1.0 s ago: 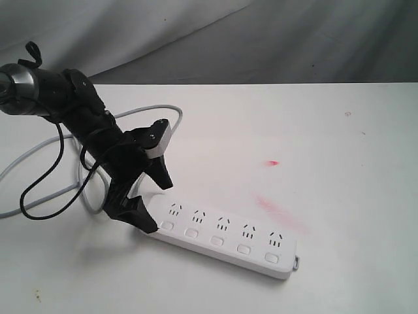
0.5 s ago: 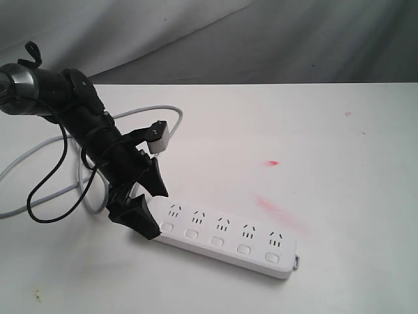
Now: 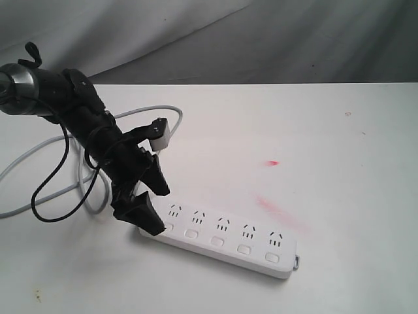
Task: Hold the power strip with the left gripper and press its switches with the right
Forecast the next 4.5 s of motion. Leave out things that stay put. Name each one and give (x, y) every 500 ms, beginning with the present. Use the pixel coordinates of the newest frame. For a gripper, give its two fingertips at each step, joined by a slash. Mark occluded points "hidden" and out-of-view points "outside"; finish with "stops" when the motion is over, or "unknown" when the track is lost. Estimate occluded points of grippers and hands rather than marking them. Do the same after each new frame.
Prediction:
robot's left gripper: (167, 196)/(160, 232) (166, 134)/(166, 173) (121, 82)/(121, 84) (88, 54)/(88, 55) outside outside outside outside stops

